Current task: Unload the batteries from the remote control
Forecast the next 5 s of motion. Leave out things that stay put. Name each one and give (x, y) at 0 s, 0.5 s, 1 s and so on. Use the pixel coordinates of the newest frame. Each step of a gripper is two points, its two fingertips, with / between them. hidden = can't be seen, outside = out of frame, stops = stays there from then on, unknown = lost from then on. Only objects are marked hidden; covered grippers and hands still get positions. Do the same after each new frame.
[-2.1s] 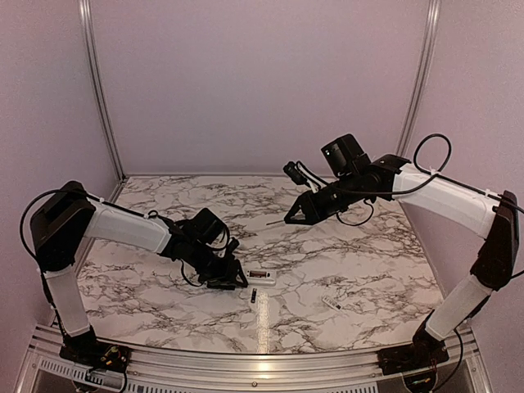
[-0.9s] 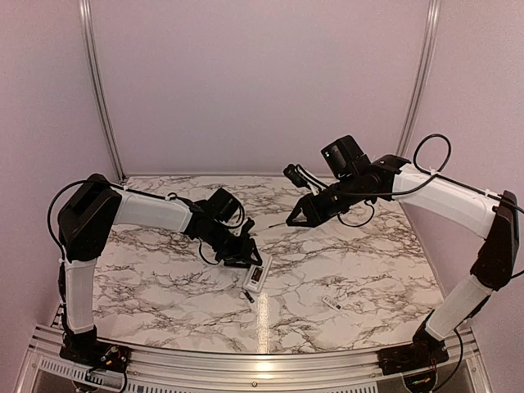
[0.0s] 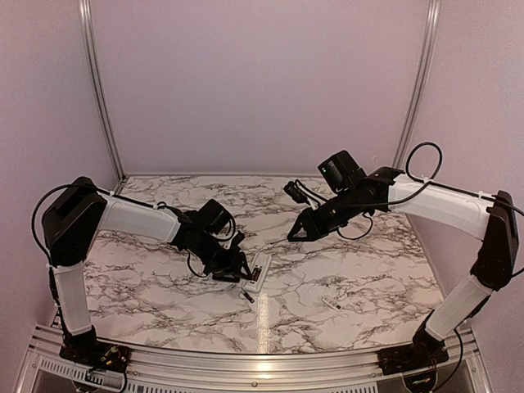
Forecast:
clear-handled screwdriver: (295, 238) (295, 239) (293, 242) (288, 249) (284, 260) (281, 268) stops
robot's left gripper: (239, 280)/(251, 278) (247, 284)/(258, 281) (245, 282)/(256, 280) (238, 275)/(247, 275) (246, 269)/(252, 268) (247, 273)/(249, 273) stops
robot's right gripper: (289, 239)/(291, 238) (290, 240)/(292, 240) (289, 242)/(291, 241) (282, 250)/(285, 249) (279, 265)/(281, 264) (276, 271)/(278, 270) (273, 272)/(276, 272) stops

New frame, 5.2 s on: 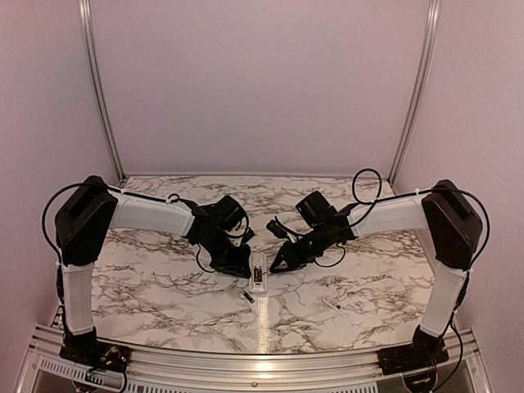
robot's left gripper: (248, 276)/(250, 276) (248, 276)/(250, 276) (248, 276)/(250, 276) (248, 277)/(250, 277) (246, 279)/(248, 279) (242, 285)/(243, 285) (241, 285)/(242, 285) (237, 291)/(239, 291) (240, 289)/(241, 289) (249, 279)/(251, 279) (250, 279)/(252, 279)

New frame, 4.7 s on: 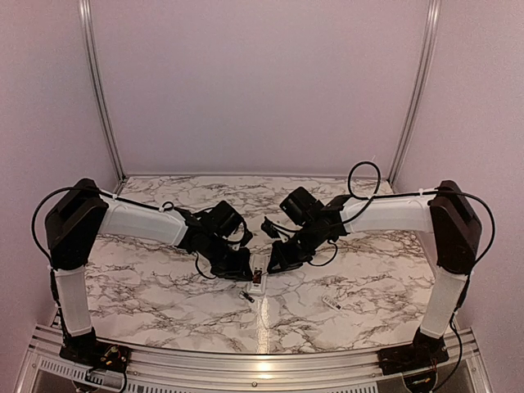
small black battery: (255, 276) hidden hidden (228, 268) stops
clear-handled screwdriver: (273, 269) (273, 264) (272, 263) (271, 261) (269, 255) (264, 250) (259, 248) (258, 248) (257, 247) (231, 243) (200, 232)
robot's left gripper: (250, 279)/(252, 279) (251, 279)/(253, 279) (252, 279)/(253, 279) (240, 275)/(251, 275) (224, 235)/(244, 239) (216, 226)/(227, 243) (244, 239)/(249, 253) (255, 252)/(256, 254) (253, 253)/(254, 255) (227, 254)/(228, 256) (196, 243)/(197, 244)
robot's right gripper: (269, 271)/(272, 271) (269, 266)/(271, 265) (268, 264)/(271, 264) (268, 264)/(270, 264) (265, 250)/(268, 249) (261, 250)/(263, 250) (257, 246)/(259, 246) (255, 247)/(256, 247) (251, 241)/(258, 243) (253, 217)/(272, 219) (265, 203)/(288, 207)

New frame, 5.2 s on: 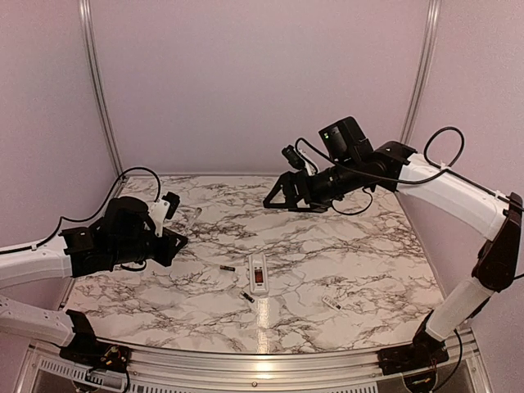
clear-handled screwdriver: (189, 228) (179, 238) (177, 246) (176, 254) (177, 260) (179, 265) stops
robot's left gripper: (184, 240)/(186, 240) (174, 249)/(176, 250) (172, 261)/(174, 261) (171, 268)/(173, 268) (173, 270)/(178, 271) (172, 269)/(185, 270) (155, 241)/(185, 244) (126, 212)/(158, 216) (102, 206)/(135, 204) (95, 212)/(126, 209) (99, 210)/(128, 206)
robot's right gripper: (265, 204)/(289, 208) (267, 209)/(291, 212) (268, 213)/(292, 216) (268, 213)/(293, 216) (269, 213)/(293, 216) (269, 213)/(294, 216) (273, 210)/(297, 213) (285, 192)/(311, 190) (325, 192)/(356, 188) (358, 199)/(390, 198) (381, 208)/(411, 209)

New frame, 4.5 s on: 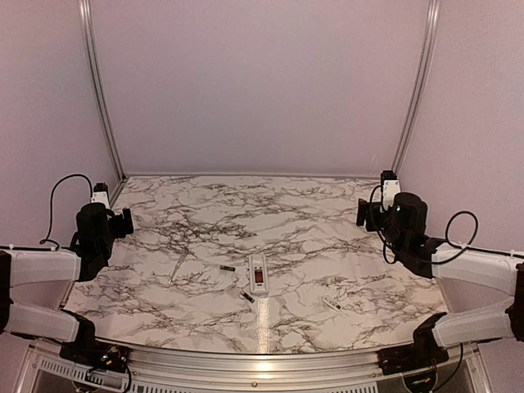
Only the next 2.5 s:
robot's right gripper: (360, 200)/(392, 199) (382, 207)/(412, 208) (379, 217)/(407, 217) (381, 214)/(409, 213) stops

